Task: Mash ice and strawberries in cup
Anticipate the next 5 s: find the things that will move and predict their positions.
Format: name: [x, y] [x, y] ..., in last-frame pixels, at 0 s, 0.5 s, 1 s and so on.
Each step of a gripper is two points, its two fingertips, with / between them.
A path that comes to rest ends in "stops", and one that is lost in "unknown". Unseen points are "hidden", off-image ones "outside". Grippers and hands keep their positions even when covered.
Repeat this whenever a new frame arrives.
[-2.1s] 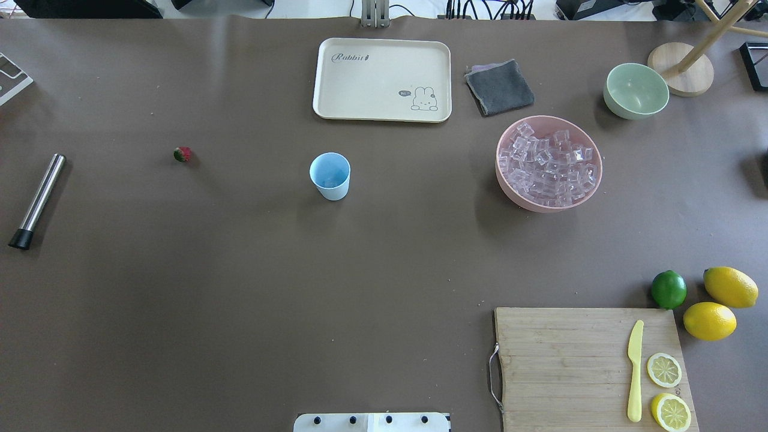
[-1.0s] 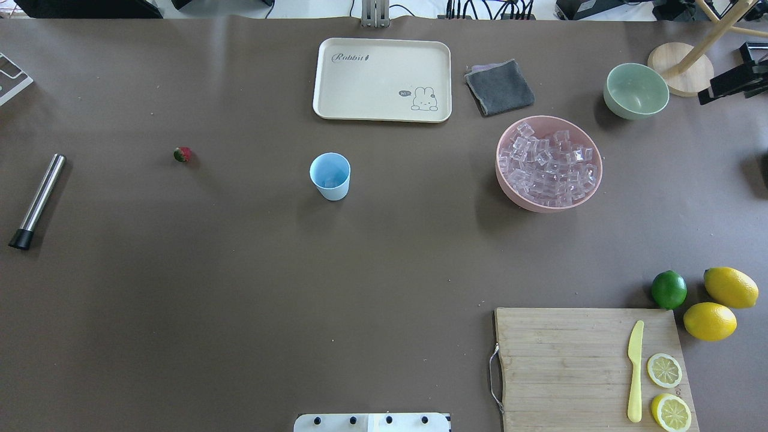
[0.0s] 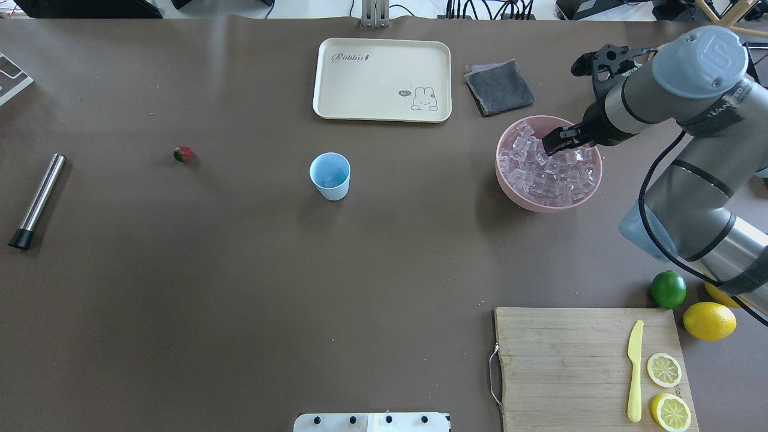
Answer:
robot's right gripper: [549, 150]/[588, 142] [545, 155]/[583, 144] [547, 157]/[583, 143] [545, 159]/[582, 144] [542, 162]/[576, 147] [540, 160]/[567, 148] [541, 161]/[567, 149] [543, 164]/[570, 153] [540, 166]/[565, 156] stops

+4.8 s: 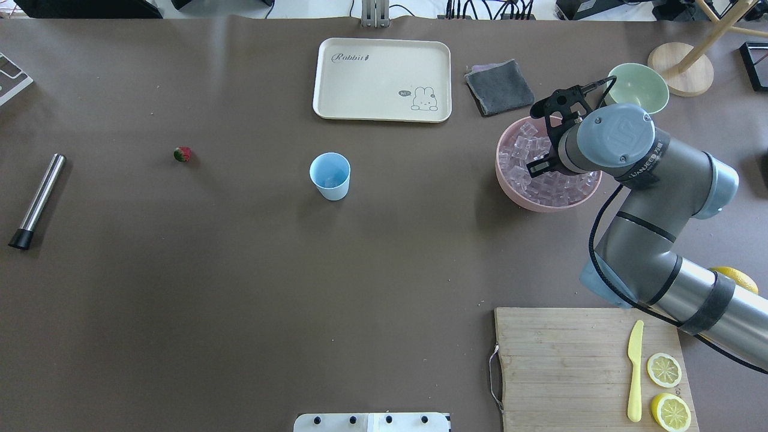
clear ice cube: [535, 169] [531, 160] [505, 143] [405, 126] [322, 113] hidden hidden hidden hidden [330, 181] [330, 181]
robot's right gripper: [542, 166]/[563, 157] [540, 164]/[561, 155] [517, 141]/[541, 133] [425, 113]/[450, 110] [334, 122]/[359, 123] [312, 140]/[336, 141] [311, 155]/[335, 155] [316, 153]/[340, 154] [316, 154]/[343, 155] [312, 136]/[358, 138] [423, 121]/[469, 114]

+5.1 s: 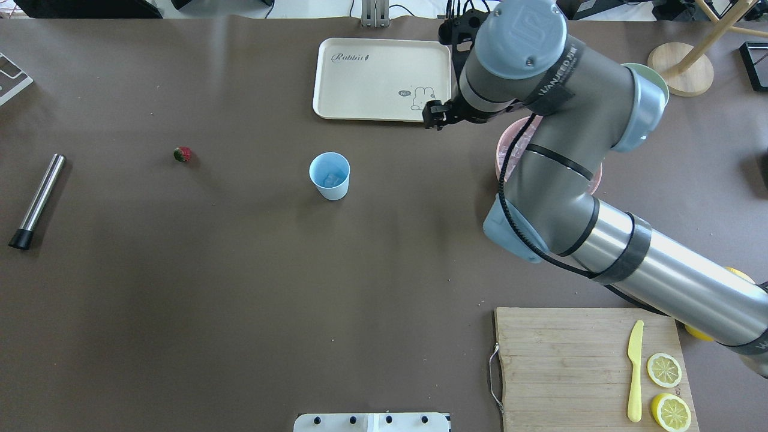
clear ice cube: hidden hidden hidden hidden hidden hidden [520, 137] [518, 132] [511, 125] [435, 124] [360, 122]
robot's right gripper: [438, 124]/[483, 115] [491, 139]/[529, 128] [513, 142]/[548, 128] [513, 143]/[548, 129] [509, 142]/[543, 129] [507, 142]/[540, 129] [513, 140]/[531, 133] [514, 139]/[528, 133] [510, 129]/[522, 126] [465, 102]/[480, 101] [368, 106]/[384, 106]

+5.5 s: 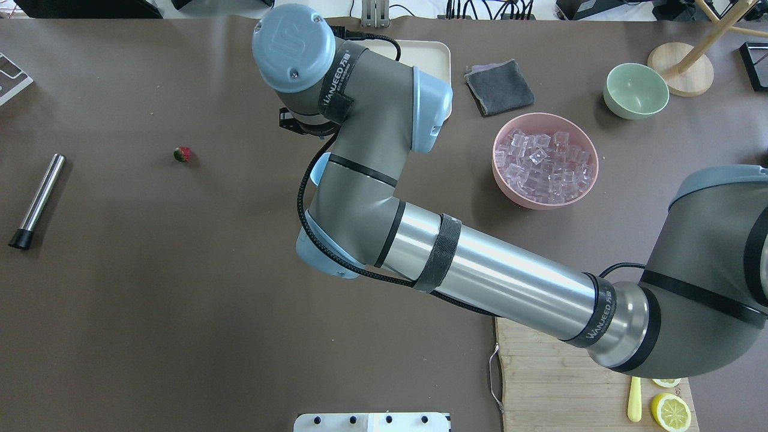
clear ice cube: [288, 121] hidden hidden hidden [329, 180] stops
robot's left gripper: outside outside outside outside outside [41, 76]/[76, 99] [130, 108]/[163, 130] [165, 120]/[199, 141] [165, 124]/[199, 142] [172, 138]/[205, 155] [177, 144]/[199, 156]
robot's right gripper: [324, 132]/[340, 132] [324, 156]/[339, 156] [323, 171]/[337, 171] [321, 177]/[339, 176] [328, 164]/[374, 162] [453, 123]/[502, 117] [657, 118]/[704, 104] outside outside stops

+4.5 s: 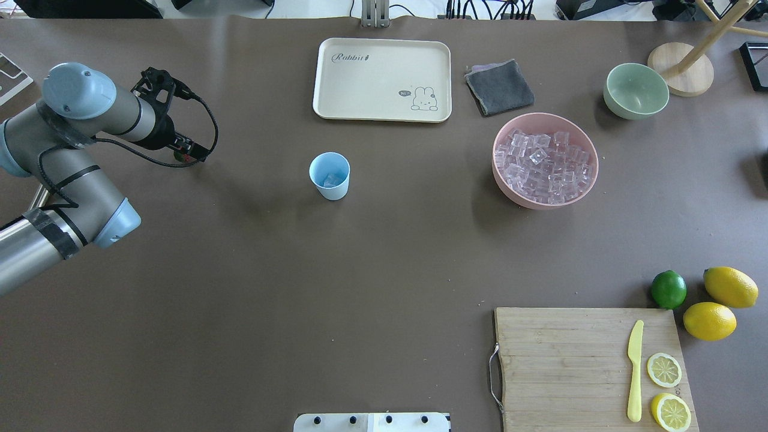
red strawberry: [182, 154] [182, 153] [183, 147] [211, 126] [272, 122] [322, 140] [327, 152] [327, 157] [331, 174] stops
robot's left gripper: [173, 138]/[205, 155] [177, 144]/[199, 156] [183, 140]/[194, 145] [209, 120]/[220, 125] [268, 104]/[281, 108] [324, 134]/[337, 138] [326, 145]/[339, 149] [325, 150]/[337, 154] [307, 155]/[330, 163] [256, 115]/[289, 125] [129, 77]/[165, 84]

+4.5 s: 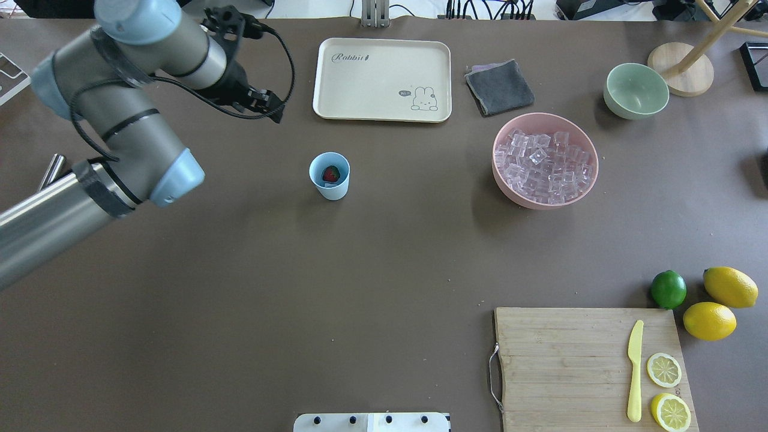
steel muddler with black tip: [38, 202] [38, 202] [38, 202] [38, 202] [38, 202] [38, 202] [59, 182] [99, 143] [143, 104] [240, 68] [300, 94]
robot's left gripper: [250, 112]/[284, 122] [124, 77]/[161, 84] [39, 106]/[82, 116] [16, 137]/[58, 147] [20, 164]/[60, 174] [28, 171]/[66, 181] [43, 182]/[59, 186] [60, 163]/[71, 166] [144, 84]/[156, 85] [235, 35]/[249, 34] [291, 62]/[305, 60]

